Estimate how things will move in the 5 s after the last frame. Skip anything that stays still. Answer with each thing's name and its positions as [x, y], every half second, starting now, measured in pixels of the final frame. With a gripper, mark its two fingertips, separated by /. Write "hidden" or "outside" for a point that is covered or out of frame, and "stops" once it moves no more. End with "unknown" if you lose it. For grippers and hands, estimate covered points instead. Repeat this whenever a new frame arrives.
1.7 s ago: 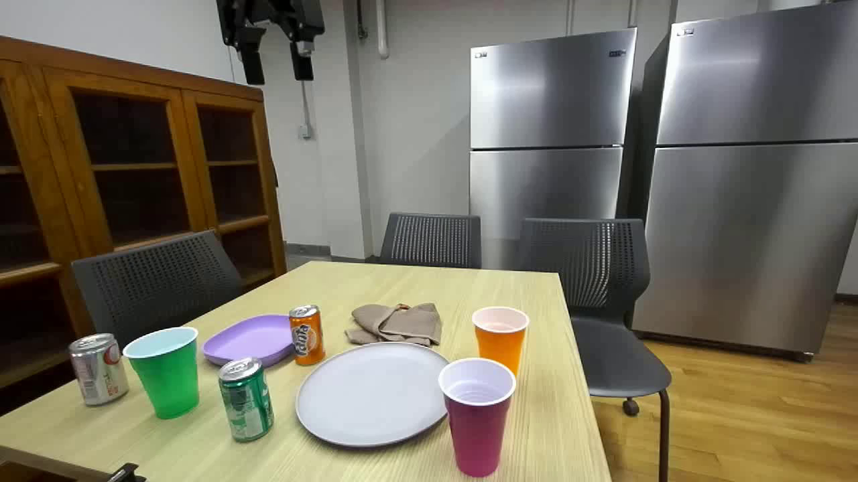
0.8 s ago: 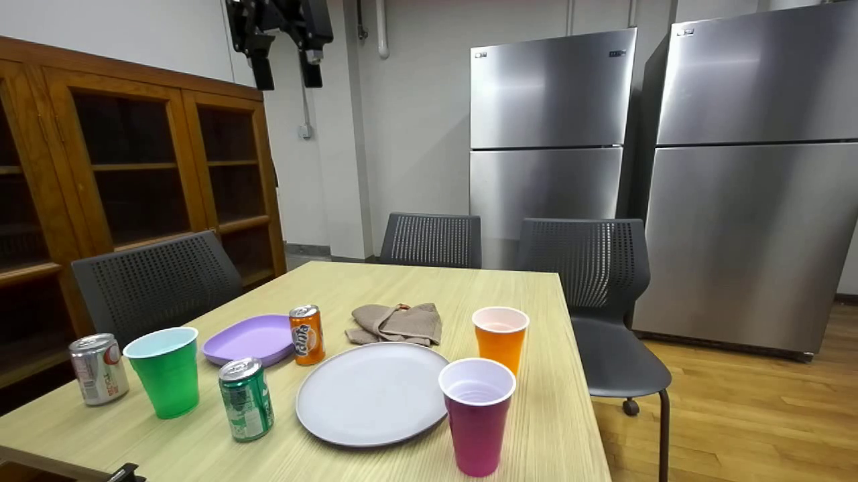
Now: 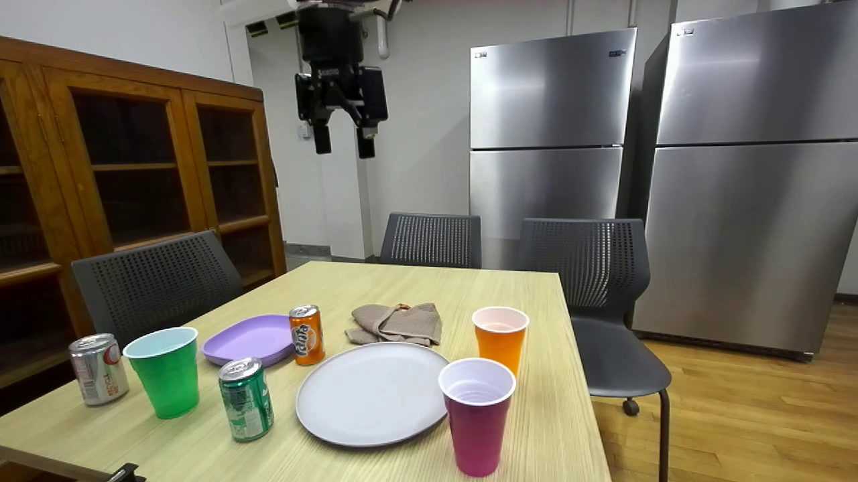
orange plastic cup: [500, 343] [500, 343] [500, 343] [500, 343] [500, 343] [500, 343] [500, 343] [500, 343] [499, 341] [481, 325] [451, 304]
gripper: [369, 157]/[326, 154] [401, 202]/[363, 197] [433, 239]/[397, 234] [458, 269]/[425, 262] [478, 288]/[448, 280] [484, 305]/[458, 294] [494, 315]/[471, 302] [498, 325]/[485, 317] [496, 317]/[495, 317] [477, 303]/[476, 302] [446, 275]/[445, 274]

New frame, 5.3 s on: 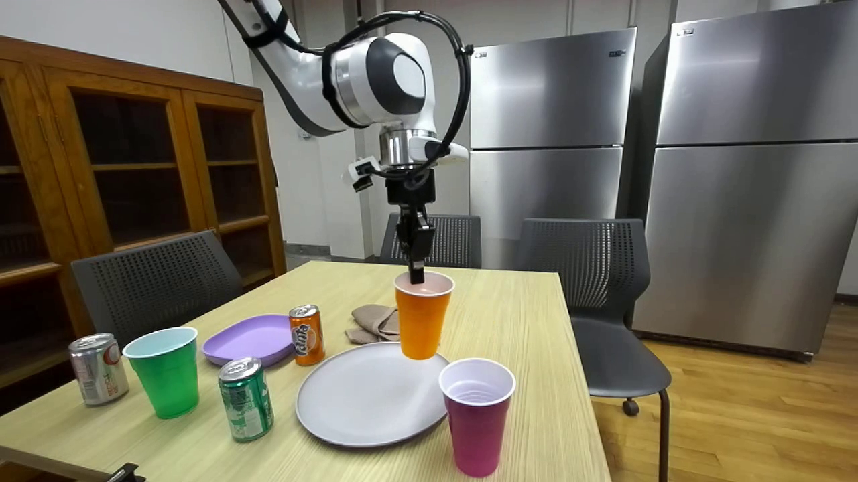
orange plastic cup: [422, 312] [416, 324] [419, 338] [420, 346] stops
gripper: [419, 283]/[419, 283] [410, 299]/[409, 298] [414, 313]/[413, 312] [418, 318]/[417, 317] [422, 313]/[413, 310] [426, 273]/[412, 269] [428, 262]/[416, 257] [424, 253]/[412, 248] [441, 269]/[431, 257] [461, 310]/[455, 292] [476, 359]/[472, 337]

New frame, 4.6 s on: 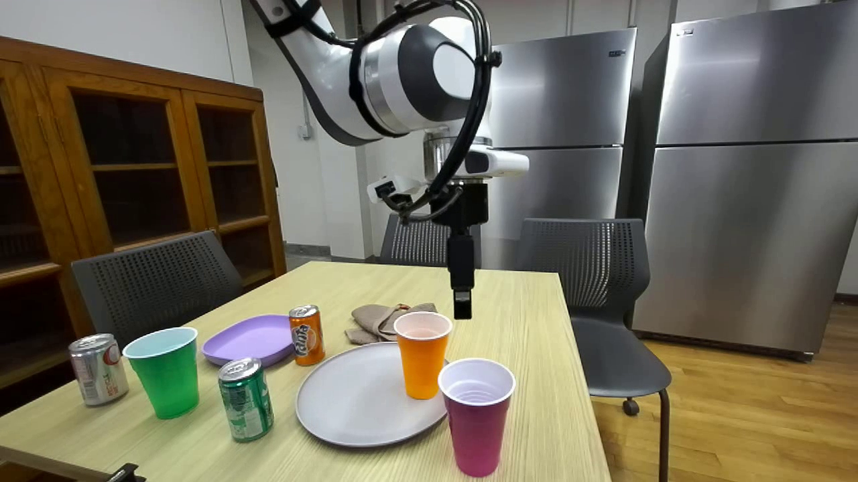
magenta plastic cup: [477, 412] [477, 412] [477, 412] [480, 416] [471, 417] [442, 410] [412, 402] [383, 388] [363, 366] [359, 349] [361, 338]
gripper: [467, 318]/[461, 300] [476, 367]/[473, 345] [478, 386]/[479, 363] [485, 393]/[485, 382] [487, 396]/[487, 395] [468, 395]/[468, 394] [424, 377]/[423, 376] [380, 358]/[379, 357] [356, 341]/[355, 341] [351, 327]/[350, 326] [357, 320]/[357, 319]

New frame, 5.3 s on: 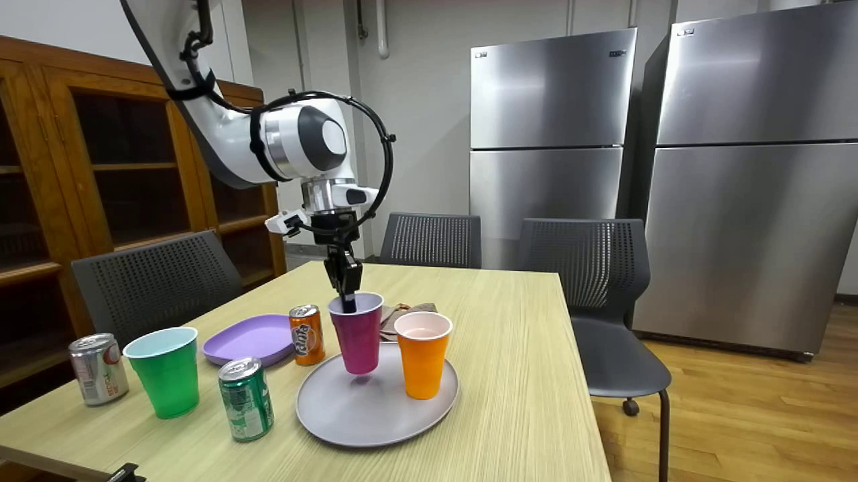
magenta plastic cup: [358, 331] [354, 328] [350, 330] [367, 342] [375, 339] stops
gripper: [351, 313]/[350, 312] [347, 311]/[346, 310] [344, 312]/[343, 312] [362, 326]/[361, 325] [369, 321]/[368, 321] [374, 327]/[363, 322] [378, 315]/[359, 307] [371, 300]/[352, 292] [365, 296]/[346, 288] [373, 291]/[350, 284] [376, 280]/[345, 275]

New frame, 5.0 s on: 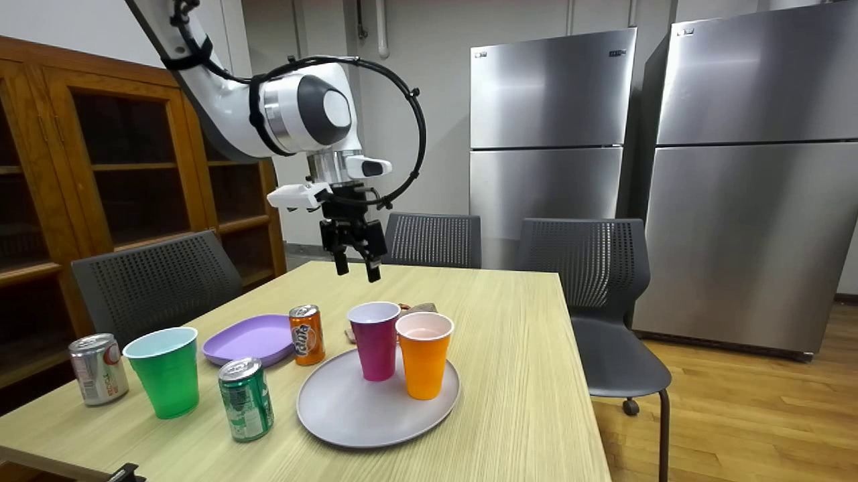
orange Fanta can: [307, 335] [307, 335] [307, 335] [307, 335] [306, 335] [305, 335] [304, 329] [304, 315] [285, 300] [262, 287] [255, 296]
gripper: [376, 280]/[345, 275] [347, 276]/[312, 272] [326, 288]/[287, 284] [322, 309]/[283, 305] [321, 318]/[282, 314] [316, 323]/[290, 321] [316, 322]/[291, 320] [317, 305]/[292, 303] [298, 288]/[273, 286] [272, 277]/[248, 275] [265, 287]/[243, 285]

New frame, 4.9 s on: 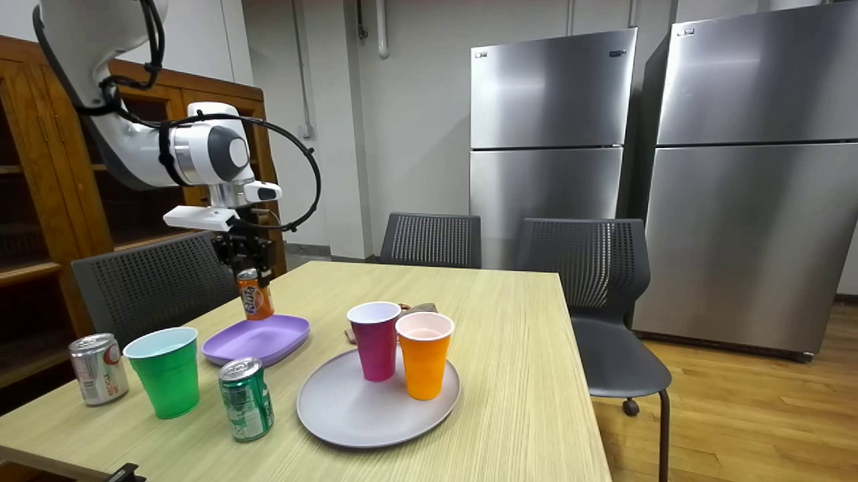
orange Fanta can: [255, 295] [256, 303] [259, 308] stops
gripper: [265, 285]/[243, 283] [266, 294]/[244, 292] [270, 291]/[240, 289] [270, 272]/[237, 270] [260, 267]/[225, 265] [246, 273]/[208, 272] [235, 292]/[192, 292] [233, 299]/[188, 299] [234, 299]/[187, 301] [222, 312]/[174, 314] [217, 331]/[167, 332]

